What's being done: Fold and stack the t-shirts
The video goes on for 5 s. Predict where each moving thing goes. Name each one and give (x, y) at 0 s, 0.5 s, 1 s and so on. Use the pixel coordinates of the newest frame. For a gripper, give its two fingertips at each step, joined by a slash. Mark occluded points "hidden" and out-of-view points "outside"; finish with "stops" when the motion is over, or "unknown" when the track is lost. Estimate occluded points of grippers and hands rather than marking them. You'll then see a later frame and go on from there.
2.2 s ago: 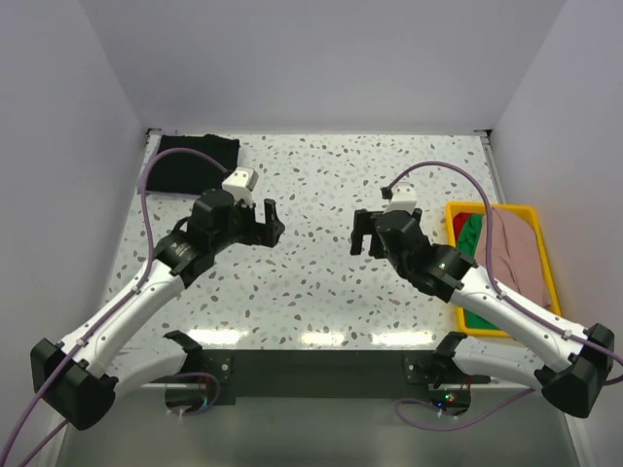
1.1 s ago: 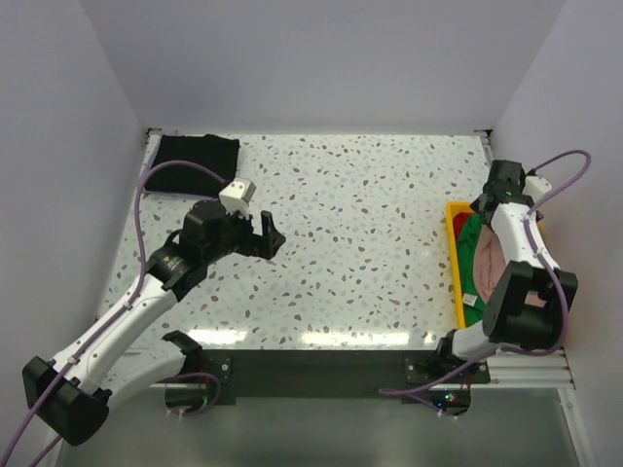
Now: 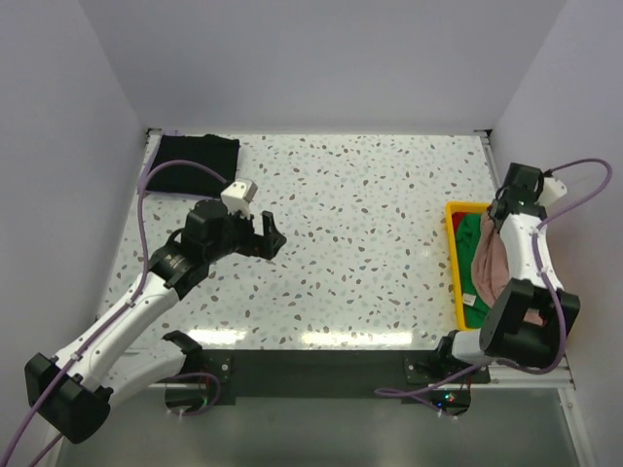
pink printed t-shirt: (508, 263) (429, 199) (366, 182) (334, 215) (301, 247) (301, 247) (302, 246) (304, 242) (311, 237) (311, 229) (313, 232)
robot's left gripper: (255, 230)/(285, 239) (249, 227)/(280, 235) (238, 225)/(271, 228) (248, 249)/(274, 247) (240, 290)/(259, 282) (240, 294)/(256, 285) (248, 268)/(248, 268) (206, 202)/(206, 202) (174, 176)/(174, 176) (207, 174)/(229, 161) (192, 254)/(207, 241)
robot's right gripper: (502, 218)/(502, 218) (471, 137)/(471, 137) (358, 139)/(359, 140) (349, 232)/(368, 234) (347, 281)/(366, 280) (350, 283)/(370, 282) (366, 276)/(366, 276) (409, 210)/(409, 210) (446, 174)/(446, 174) (381, 149)/(407, 152) (378, 231)/(402, 236)

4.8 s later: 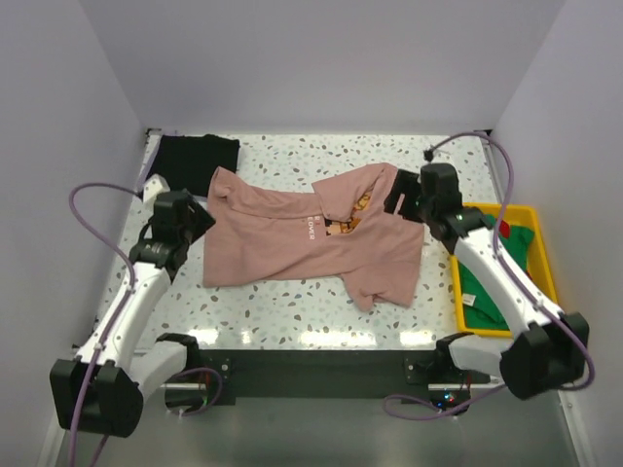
robot's left gripper: (192, 230)/(209, 216) (198, 276)/(206, 268) (201, 283)/(208, 275) (201, 286)/(209, 276) (203, 288)/(210, 278) (204, 290)/(210, 283) (203, 274)/(203, 274) (193, 243)/(193, 243) (187, 239)/(187, 239) (183, 236)/(183, 236) (191, 232)/(191, 232)
robot's right gripper: (386, 203)/(411, 209) (378, 259)/(400, 264) (379, 258)/(402, 263) (379, 259)/(402, 263) (380, 260)/(404, 264) (380, 260)/(404, 265) (385, 264)/(410, 269) (402, 264)/(424, 273) (400, 261)/(408, 265) (426, 220)/(426, 220) (396, 204)/(409, 207)

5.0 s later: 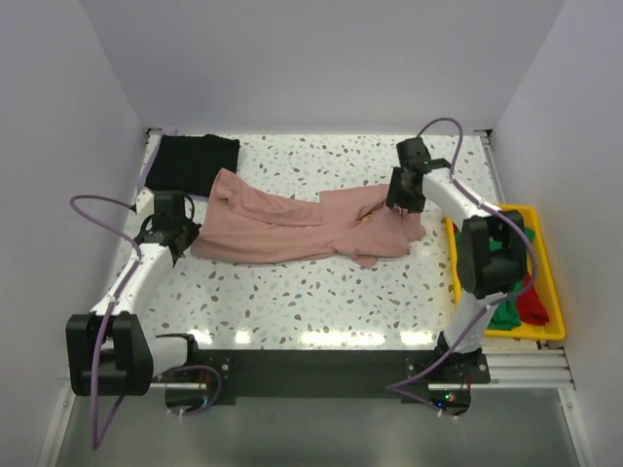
pink printed t-shirt: (308, 223) (308, 223) (308, 223) (308, 223) (308, 223) (322, 206) (329, 223) (308, 187) (316, 103) (316, 171) (320, 197)
robot's left gripper: (191, 232)/(191, 232) (191, 224)/(191, 224) (193, 227)/(193, 227) (193, 227)/(193, 227) (191, 226)/(191, 226) (168, 199)/(168, 199) (141, 155)/(141, 155) (184, 65)/(184, 65) (155, 64)/(155, 64) (206, 237)/(206, 237) (200, 236)/(201, 235)
robot's right gripper: (393, 206)/(409, 210) (399, 213)/(419, 219) (388, 206)/(403, 211) (386, 208)/(398, 212) (398, 207)/(398, 207) (459, 163)/(459, 163) (501, 156)/(501, 156) (428, 80)/(428, 80) (439, 89)/(439, 89) (402, 222)/(413, 228) (407, 239)/(426, 250)

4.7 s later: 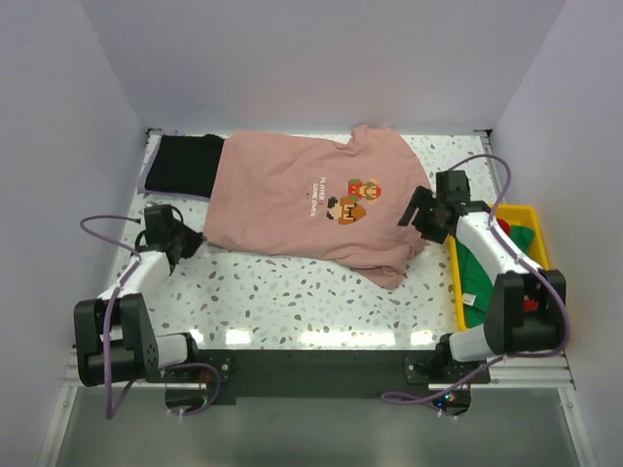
pink printed t-shirt: (320, 197) (320, 197) (320, 197) (321, 198) (327, 204) (330, 210) (330, 210) (328, 211) stops
robot's left gripper: (203, 239)/(204, 238) (199, 235)/(200, 234) (201, 238)/(202, 236) (201, 238)/(202, 238) (188, 242)/(191, 238) (226, 243)/(238, 236) (212, 265)/(224, 256) (213, 260)/(213, 260) (192, 256)/(192, 256) (196, 257)/(196, 257) (194, 257)/(198, 251)
robot's right gripper: (400, 223)/(421, 235) (401, 264)/(416, 272) (391, 280)/(403, 286) (407, 268)/(407, 268) (418, 284)/(418, 284) (401, 288)/(414, 293) (376, 271)/(388, 274) (373, 255)/(387, 257) (372, 276)/(386, 278) (349, 319)/(362, 316) (342, 314)/(354, 311)

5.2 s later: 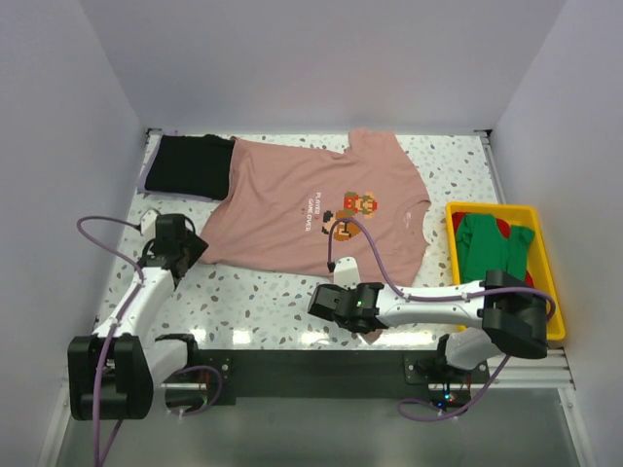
robot's left gripper: (190, 257)/(201, 244) (229, 257)/(243, 249) (290, 286)/(302, 287) (335, 298)/(346, 304) (349, 303)/(358, 308) (354, 301)/(358, 303) (356, 299)/(356, 299) (348, 300)/(353, 302) (345, 299)/(351, 301) (347, 303)/(354, 306) (347, 308)/(355, 313)
robot's right gripper: (346, 313)/(351, 311) (353, 305)/(353, 305) (374, 291)/(374, 291) (371, 296)/(375, 295) (368, 309)/(381, 307) (365, 328)/(379, 326) (375, 324)/(375, 324) (364, 328)/(375, 325) (361, 331)/(371, 328) (383, 323)/(383, 323) (395, 313)/(395, 313)

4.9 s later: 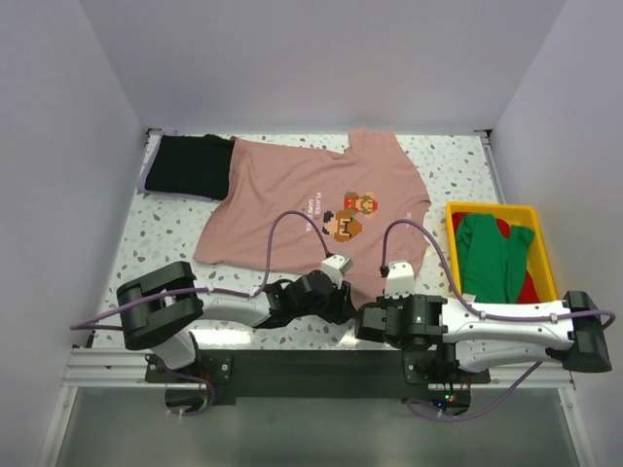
robot's left gripper: (348, 308)/(356, 312) (345, 308)/(358, 314) (349, 312)/(360, 318) (354, 312)/(355, 313) (348, 309)/(348, 309) (325, 316)/(325, 316) (318, 318)/(318, 318) (320, 322)/(320, 322) (307, 311)/(320, 314) (223, 241)/(235, 235) (200, 196)/(211, 189)
robot's right gripper: (394, 316)/(394, 316) (395, 311)/(395, 311) (392, 321)/(392, 321) (391, 321)/(391, 321) (386, 321)/(396, 320) (372, 325)/(391, 323) (363, 335)/(382, 334) (379, 334)/(379, 334) (382, 335)/(393, 336) (383, 287)/(399, 291) (359, 265)/(372, 268)

